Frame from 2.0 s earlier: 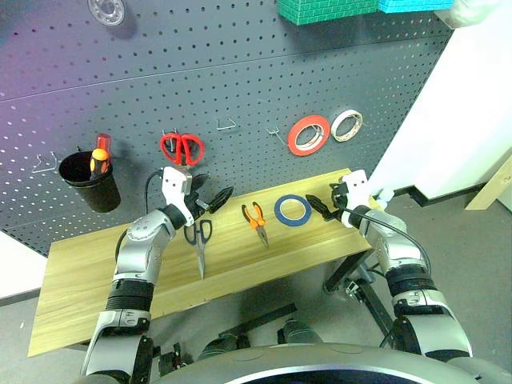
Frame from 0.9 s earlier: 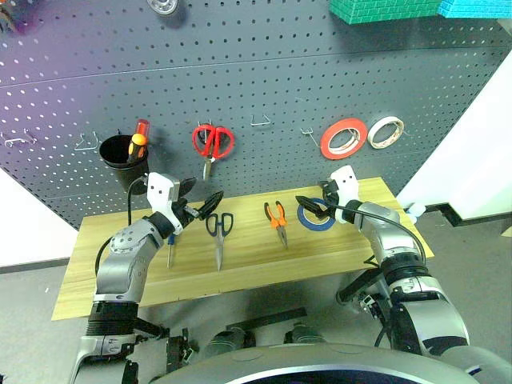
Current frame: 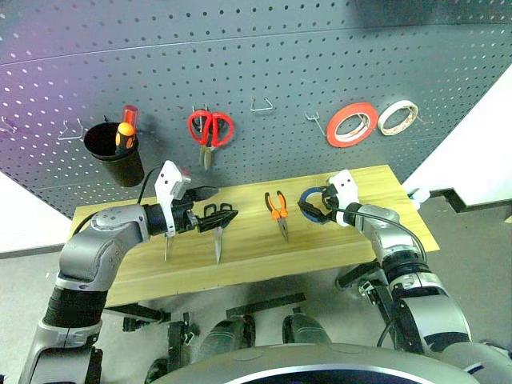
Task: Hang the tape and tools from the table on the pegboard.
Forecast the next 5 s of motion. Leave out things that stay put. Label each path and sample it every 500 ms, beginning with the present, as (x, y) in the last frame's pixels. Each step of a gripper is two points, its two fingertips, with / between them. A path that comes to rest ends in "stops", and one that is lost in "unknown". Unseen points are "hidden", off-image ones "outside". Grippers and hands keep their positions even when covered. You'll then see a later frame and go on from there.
blue tape roll: (318, 204) (322, 197) (324, 191) (325, 190) (328, 191) (326, 191) (326, 191) (344, 186) (359, 184) (376, 181) (372, 158)
orange and black pliers: (279, 214) (282, 208) (282, 201) stops
dark blue-handled scissors: (218, 229) (218, 223) (218, 217) stops
left gripper: (220, 190)/(238, 212) (223, 186)/(242, 208) (224, 185)/(244, 206) (225, 184)/(246, 207) (224, 186)/(246, 208) (222, 182)/(243, 204) (222, 184)/(244, 206) (226, 179)/(246, 206) (234, 173)/(253, 201) (242, 166)/(259, 196) (245, 164)/(262, 192)
right gripper: (297, 202)/(319, 188) (298, 206)/(319, 192) (305, 214)/(324, 199) (306, 214)/(324, 200) (305, 210)/(322, 197) (313, 204)/(318, 200) (312, 203)/(317, 199) (332, 197)/(337, 193) (343, 191)/(349, 187) (357, 184)/(362, 181) (349, 161)/(356, 158)

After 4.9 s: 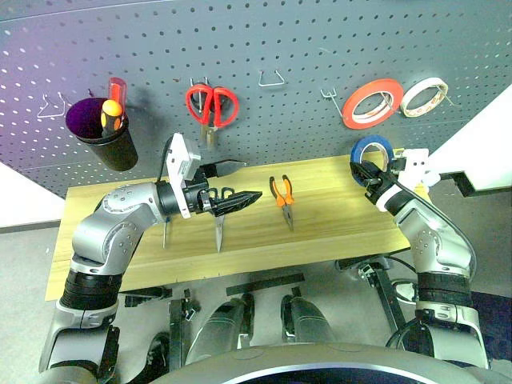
blue tape roll: (372, 161) (371, 148) (370, 138) (350, 133) (335, 126) (325, 123) (321, 121) (321, 123) (322, 123) (324, 123) (330, 123)
left gripper: (246, 164)/(263, 193) (239, 162)/(257, 190) (238, 164)/(256, 191) (238, 163)/(256, 191) (237, 165)/(256, 193) (237, 167)/(256, 194) (236, 170)/(255, 197) (235, 170)/(255, 198) (220, 174)/(240, 198) (203, 182)/(226, 204) (196, 187)/(221, 210)
right gripper: (350, 163)/(357, 160) (348, 151)/(355, 149) (346, 142)/(354, 139) (328, 137)/(336, 135) (312, 133)/(320, 130) (303, 132)/(312, 128) (290, 136)/(310, 127) (283, 166)/(305, 152) (287, 176)/(312, 164) (280, 187)/(303, 176) (274, 195)/(294, 185)

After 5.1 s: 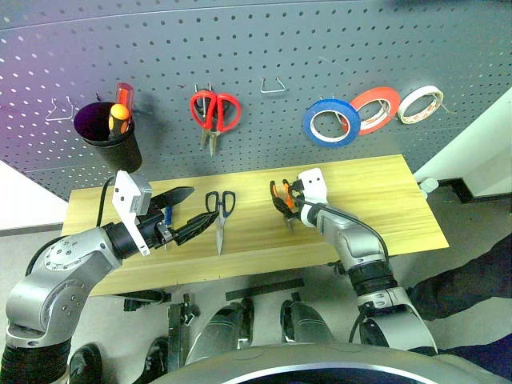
blue tape roll: (332, 123) (333, 121) (333, 118) (335, 115) (335, 115) (338, 115) (337, 115) (337, 115) (333, 116) (327, 124) (324, 131)
orange and black pliers: (284, 204) (285, 203) (285, 201) (286, 199) (286, 198) (287, 198) (288, 186) (289, 173) (295, 151) (297, 130) (292, 93)
left gripper: (194, 189)/(219, 212) (198, 189)/(222, 212) (199, 189)/(225, 212) (201, 190)/(226, 212) (201, 190)/(226, 212) (201, 188)/(226, 211) (200, 180)/(225, 203) (199, 172)/(223, 195) (201, 163)/(225, 185) (205, 150)/(231, 173) (205, 152)/(231, 174)
right gripper: (272, 198)/(291, 187) (269, 195)/(286, 184) (269, 199)/(286, 189) (270, 198)/(285, 191) (276, 198)/(284, 194) (276, 197)/(285, 193) (277, 184)/(287, 180) (278, 170)/(290, 166) (283, 150)/(297, 145) (284, 131)/(300, 125) (278, 95)/(297, 89)

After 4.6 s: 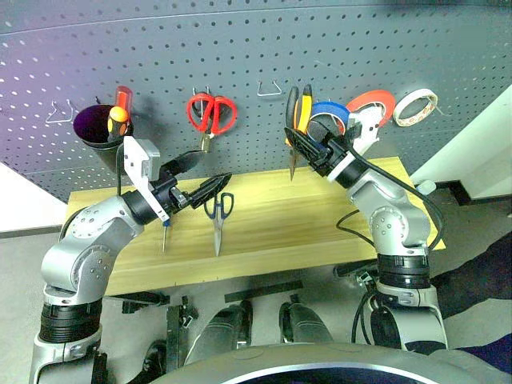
blue tape roll: (326, 126) (324, 131) (322, 136) stops
orange and black pliers: (298, 127) (291, 88) (284, 54) (278, 42) (270, 36) (269, 38) (268, 59) (272, 59) (268, 65) (265, 75) (264, 84)
left gripper: (206, 151)/(232, 174) (205, 152)/(231, 174) (204, 153)/(230, 175) (202, 157)/(230, 178) (201, 160)/(230, 181) (202, 162)/(230, 183) (202, 162)/(230, 185) (202, 164)/(230, 185) (202, 166)/(230, 187) stops
right gripper: (284, 128)/(300, 122) (277, 89)/(296, 84) (270, 56)/(292, 50) (262, 42)/(286, 38) (254, 37)/(280, 33) (253, 39)/(279, 34) (253, 59)/(279, 50) (255, 57)/(283, 50) (250, 61)/(280, 55) (248, 72)/(276, 65) (248, 82)/(276, 75)

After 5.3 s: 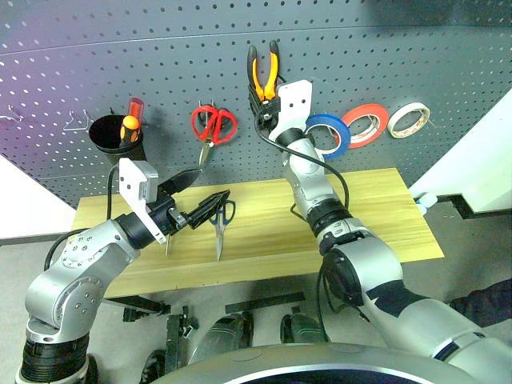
blue tape roll: (325, 137) (325, 137) (323, 136) (323, 136) (324, 135) (324, 135) (325, 134) (324, 134) (325, 132) (328, 126) (332, 120)
orange and black pliers: (264, 86) (270, 90) (269, 91) (270, 89) (270, 87) (270, 87) (270, 86) (268, 86) (268, 84) (271, 74) (273, 66)
left gripper: (202, 169)/(230, 190) (203, 169)/(231, 190) (203, 169)/(231, 190) (205, 170)/(232, 190) (205, 170)/(232, 190) (204, 168)/(231, 188) (203, 166)/(230, 186) (203, 166)/(228, 185) (196, 190)/(222, 200) (194, 211)/(218, 213) (195, 223)/(222, 224)
right gripper: (249, 85)/(276, 77) (256, 88)/(282, 79) (252, 87)/(290, 74) (255, 70)/(294, 55) (257, 62)/(298, 48) (269, 63)/(309, 48) (281, 65)/(321, 49) (304, 153)/(326, 128) (320, 194)/(332, 162) (315, 194)/(325, 160) (321, 192)/(328, 156)

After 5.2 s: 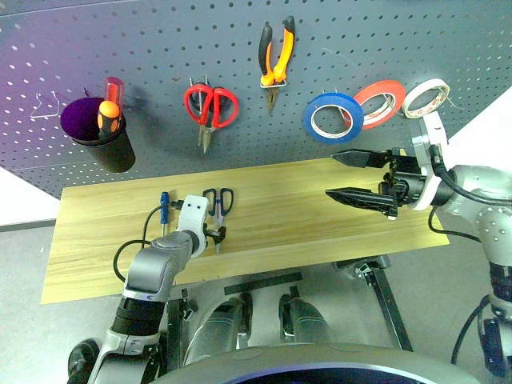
dark blue-handled scissors: (218, 216) (218, 215) (218, 214) (217, 214) (214, 213) (214, 213) (215, 213) (216, 213) (218, 208) (225, 197) (233, 194)
left gripper: (196, 228)/(225, 228) (203, 227)/(233, 226) (208, 225)/(238, 224) (209, 223)/(231, 222) (211, 222)/(218, 222) (212, 222)/(218, 222) (213, 222)/(218, 222) (213, 223)/(219, 222) (213, 218)/(219, 218) (217, 209)/(224, 212) (224, 206)/(230, 210)
right gripper: (325, 191)/(330, 155) (338, 199)/(335, 160) (347, 202)/(336, 159) (347, 192)/(338, 152) (346, 188)/(339, 147) (353, 194)/(343, 153) (359, 200)/(348, 158) (361, 207)/(352, 165) (362, 207)/(355, 167) (367, 196)/(361, 157) (371, 189)/(366, 151)

